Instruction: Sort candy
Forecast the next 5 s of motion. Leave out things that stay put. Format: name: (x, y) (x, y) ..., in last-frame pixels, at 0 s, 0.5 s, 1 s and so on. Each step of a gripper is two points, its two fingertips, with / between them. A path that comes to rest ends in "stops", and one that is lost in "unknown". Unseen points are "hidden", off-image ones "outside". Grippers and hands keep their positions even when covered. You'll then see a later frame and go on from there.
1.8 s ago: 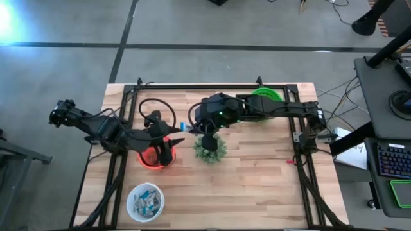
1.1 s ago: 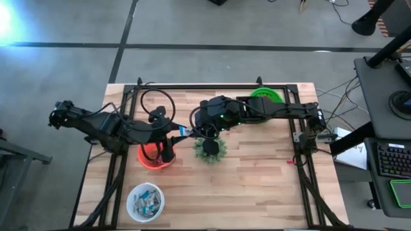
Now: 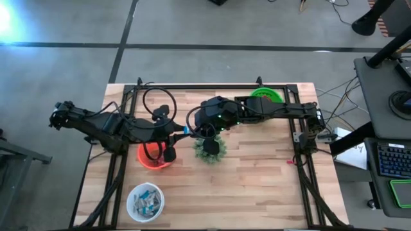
blue and silver wrapped candy: (187, 130) (185, 133) (179, 142) (157, 172) (151, 191) (150, 198) (149, 201) (148, 203) stops
robot's left gripper: (191, 128)/(192, 130) (191, 129)/(191, 129) (179, 142)/(179, 142) (159, 173)/(159, 173) (148, 192)/(148, 192) (145, 201)/(144, 205) (145, 198)/(143, 206) (151, 154)/(150, 164) (141, 130)/(140, 138) (145, 148)/(141, 156) (132, 167)/(125, 174)
robot's right gripper: (192, 138)/(192, 137) (191, 139)/(191, 136) (207, 142)/(206, 132) (219, 138)/(219, 129) (218, 138)/(220, 129) (218, 137)/(219, 129) (218, 137)/(220, 129) (229, 121)/(231, 112) (244, 112)/(245, 103) (246, 111)/(247, 103) (249, 109)/(251, 101)

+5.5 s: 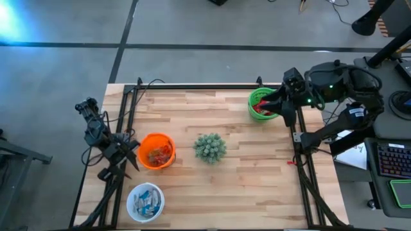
robot's left gripper: (138, 173)/(131, 179) (145, 172)/(139, 179) stops
robot's right gripper: (259, 108)/(261, 101) (260, 108)/(262, 100) (262, 114)/(262, 106) (319, 108)/(311, 97) (366, 95)/(358, 85) (361, 106)/(355, 96) (313, 118)/(308, 109) (279, 132)/(276, 123) (264, 141)/(262, 133) (261, 143)/(259, 136) (259, 145)/(257, 138)

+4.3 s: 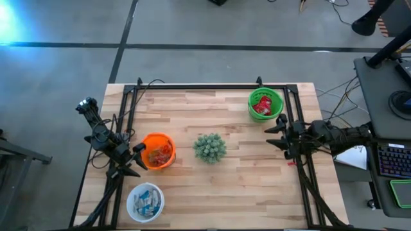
robot's left gripper: (146, 171)/(140, 177) (146, 171)/(140, 177) (146, 171)/(140, 177) (146, 171)/(140, 177) (147, 171)/(141, 178) (141, 180)/(134, 186) stops

